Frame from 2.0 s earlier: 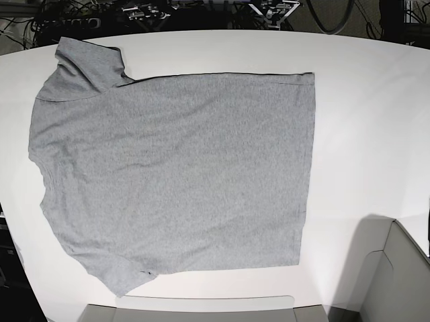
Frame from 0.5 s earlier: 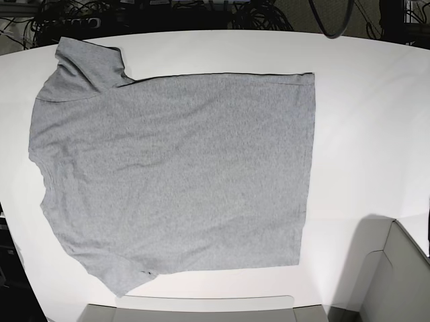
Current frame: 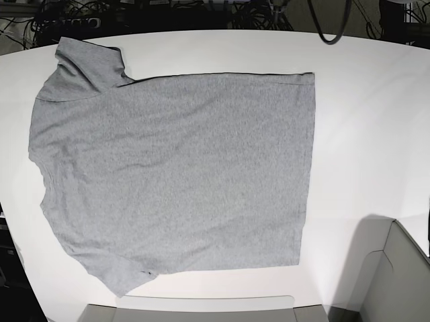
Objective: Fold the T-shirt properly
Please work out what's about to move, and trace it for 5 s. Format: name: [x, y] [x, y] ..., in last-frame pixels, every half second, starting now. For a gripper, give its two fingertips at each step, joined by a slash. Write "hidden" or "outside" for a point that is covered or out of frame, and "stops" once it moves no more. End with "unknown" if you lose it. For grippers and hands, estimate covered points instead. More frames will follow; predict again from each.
grey T-shirt: [168, 170] [168, 170] [168, 170] [168, 170] [168, 170] [168, 170] [168, 170] [168, 170] [168, 170] [175, 165] [189, 154]
robot's left gripper: [275, 5]/[275, 5] [291, 12]/[288, 12] [308, 31]/[304, 30] [307, 34]/[303, 34] [306, 37]/[302, 37] [301, 38]/[297, 37] [308, 60]/[295, 62] [315, 63]/[305, 67] [299, 76]/[290, 78] [294, 73]/[293, 73] [327, 64]/[326, 65]
robot's right gripper: outside [138, 7]/[138, 7] [103, 30]/[100, 30] [57, 42]/[47, 37] [48, 67]/[42, 62] [75, 69]/[69, 64] [69, 66]/[62, 61] [69, 66]/[62, 61] [70, 66]/[63, 61] [72, 69]/[71, 69] [58, 78]/[57, 78]

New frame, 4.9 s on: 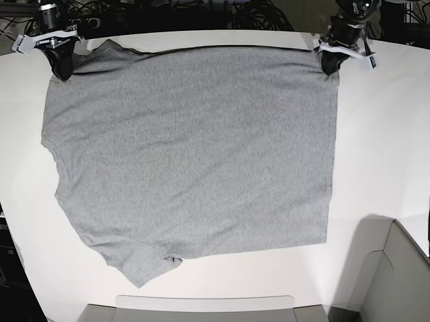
grey T-shirt: [188, 153] [192, 157] [190, 172] [190, 179] [189, 184] [191, 188] [191, 189] [191, 190] [191, 190] [190, 172] [189, 154]
robot's left gripper: [321, 67]/[320, 67] [330, 73]/[329, 73] [337, 104]/[336, 105] [336, 138]/[336, 138] [335, 146]/[335, 147] [337, 158]/[337, 159] [343, 162]/[338, 166] [336, 161]/[336, 161] [316, 136]/[316, 136] [320, 122]/[320, 122] [319, 83]/[319, 83]
robot's right gripper: [62, 77]/[61, 77] [50, 86]/[49, 86] [48, 117]/[46, 117] [57, 148]/[56, 148] [65, 163]/[64, 163] [68, 179]/[67, 179] [80, 181]/[72, 181] [61, 191]/[50, 191] [92, 145]/[92, 145] [76, 138]/[75, 138] [73, 113]/[72, 113]

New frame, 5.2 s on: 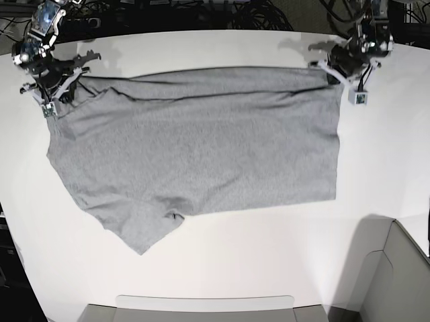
grey T-shirt: [188, 146] [175, 134] [169, 129] [169, 129] [167, 121] stops
robot's left gripper: [327, 62]/[327, 62] [358, 62]/[358, 62] [328, 98]/[328, 98] [320, 114]/[320, 114] [321, 114]/[320, 114] [315, 118]/[314, 118] [314, 117]/[313, 117] [307, 117]/[307, 117] [307, 117]/[307, 117] [332, 170]/[322, 169] [315, 180]/[307, 177]
robot's right gripper: [65, 97]/[65, 97] [38, 108]/[37, 108] [49, 188]/[49, 188] [77, 172]/[77, 172] [57, 122]/[57, 122] [46, 191]/[29, 196] [77, 180]/[62, 184] [83, 201]/[68, 203] [82, 191]/[68, 192] [94, 186]/[79, 189] [97, 185]/[82, 188]

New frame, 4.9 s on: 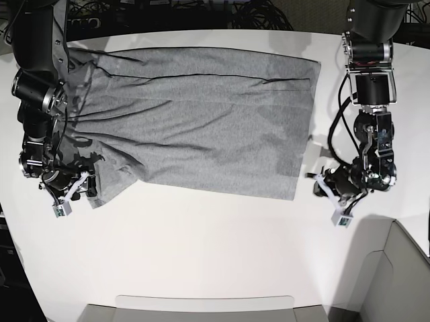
grey T-shirt: [167, 119] [167, 119] [167, 119] [167, 119] [168, 120] [168, 120] [167, 116] [167, 108] [165, 101] [167, 97] [167, 93]
robot's left gripper: [318, 187]/[310, 183] [302, 181]/[296, 178] [279, 189]/[271, 187] [269, 181]/[268, 181] [297, 180]/[297, 180] [303, 183]/[302, 183] [315, 170]/[314, 170] [319, 149]/[319, 149] [321, 128]/[320, 128] [327, 110]/[326, 109] [329, 89]/[328, 88]
robot's right gripper: [96, 185]/[82, 188] [97, 184]/[83, 187] [97, 185]/[83, 187] [96, 189]/[95, 189] [104, 201]/[103, 202] [85, 208]/[84, 209] [63, 196]/[62, 196] [42, 169]/[41, 169] [28, 147]/[27, 147] [32, 138]/[31, 138] [32, 119]/[31, 120]

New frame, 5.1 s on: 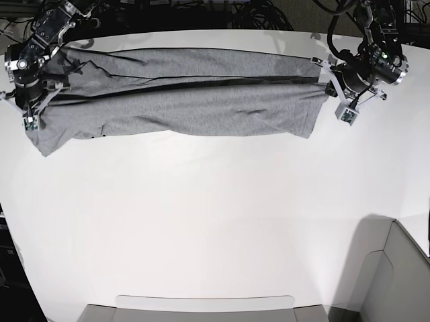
grey T-shirt: [167, 93] [167, 92] [167, 92] [167, 92] [166, 92] [186, 92] [220, 92] [218, 92] [208, 91] [203, 91] [202, 91]
robot's left gripper: [328, 83]/[328, 83] [331, 79]/[322, 73] [345, 105]/[331, 100] [319, 87]/[307, 83] [273, 80]/[266, 76] [347, 86]/[345, 85] [379, 98]/[376, 98] [330, 100]/[327, 99] [282, 103]/[279, 102] [261, 99]/[251, 95] [261, 98]/[255, 96]
robot's right gripper: [34, 111]/[33, 111] [38, 103]/[37, 103] [42, 104]/[33, 105] [45, 102]/[35, 103] [50, 106]/[41, 107] [49, 113]/[39, 114] [54, 122]/[44, 123] stops

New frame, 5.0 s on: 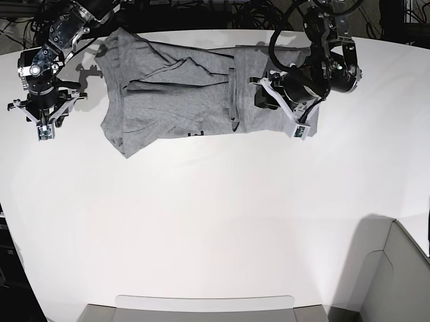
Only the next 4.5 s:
grey T-shirt: [202, 91] [202, 91] [202, 91] [202, 91] [205, 94] [211, 99] [185, 110] [166, 117] [184, 116] [206, 115]
robot's left gripper: [261, 99]/[254, 96] [277, 100]/[275, 99] [280, 100]/[278, 99] [274, 98]/[272, 98] [274, 98]/[272, 97] [274, 99]/[272, 98] [274, 98]/[272, 98] [279, 93]/[277, 92] [296, 90]/[294, 89] [299, 87]/[297, 87]
robot's right gripper: [54, 124]/[44, 124] [65, 123]/[55, 122] [113, 125]/[107, 127] [101, 91]/[96, 91] [140, 97]/[134, 97] [154, 113]/[152, 113] [110, 130]/[109, 130] [90, 156]/[88, 157] [153, 151]/[151, 152] [219, 124]/[217, 125]

